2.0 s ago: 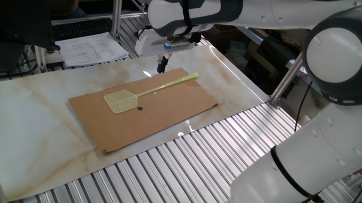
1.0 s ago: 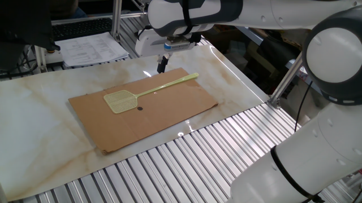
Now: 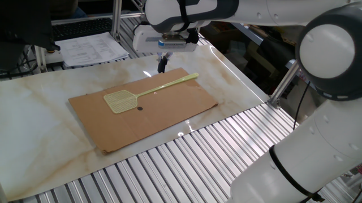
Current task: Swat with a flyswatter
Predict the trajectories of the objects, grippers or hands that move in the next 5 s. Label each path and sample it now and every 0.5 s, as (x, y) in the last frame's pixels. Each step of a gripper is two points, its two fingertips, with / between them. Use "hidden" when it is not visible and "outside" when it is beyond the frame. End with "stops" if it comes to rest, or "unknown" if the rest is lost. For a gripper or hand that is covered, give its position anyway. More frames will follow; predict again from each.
robot gripper: (159, 72)/(163, 72) (164, 68)/(167, 68) (165, 63)/(169, 63) (166, 61)/(169, 62) (165, 61)/(169, 61) (165, 61)/(168, 61) (164, 60)/(167, 61) (165, 60)/(168, 62) (166, 61)/(169, 63) (167, 62)/(170, 64) (168, 65)/(170, 67)

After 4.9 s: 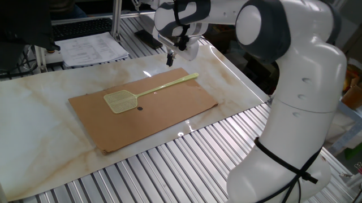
robot gripper: (167, 64)/(170, 66) (168, 67)/(170, 69) (166, 69)/(169, 71) (166, 72)/(168, 74) (166, 76)/(168, 78) (166, 80)/(168, 81) (166, 81)/(169, 82) (166, 83)/(169, 85) stops

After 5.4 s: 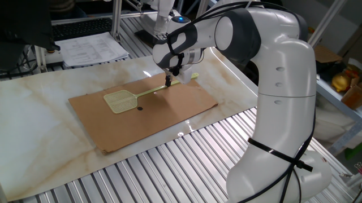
robot gripper: (166, 85)/(169, 87) (164, 83)/(171, 89) (162, 81)/(174, 91) (161, 80)/(175, 91) (160, 80)/(175, 92) (160, 81)/(175, 92) (160, 82)/(175, 93) (160, 82)/(175, 93) (163, 84)/(172, 91) (166, 87)/(169, 89) (166, 87)/(169, 89)

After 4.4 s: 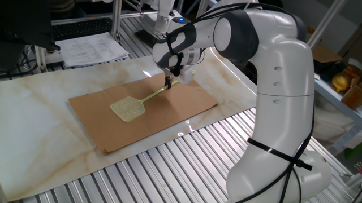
yellow-green flyswatter: (149, 98) (148, 97) (148, 96) (149, 93) (152, 91) (155, 91) (156, 92) (156, 94) stops
robot gripper: (166, 87)/(169, 89) (166, 87)/(169, 89) (166, 85)/(170, 87) (167, 81)/(171, 83) (169, 77)/(173, 79) (171, 74)/(175, 77) (171, 75)/(175, 77) (170, 75)/(174, 78) stops

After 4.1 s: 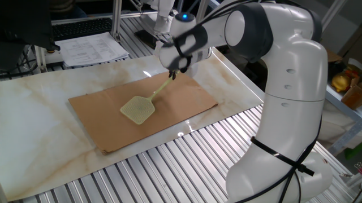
robot gripper: (170, 77)/(174, 80) (169, 77)/(174, 80) (168, 76)/(175, 80) (168, 75)/(176, 81) (167, 75)/(177, 81) (166, 74)/(177, 82) (166, 74)/(178, 82) (165, 73)/(179, 82) (164, 72)/(180, 83) stops

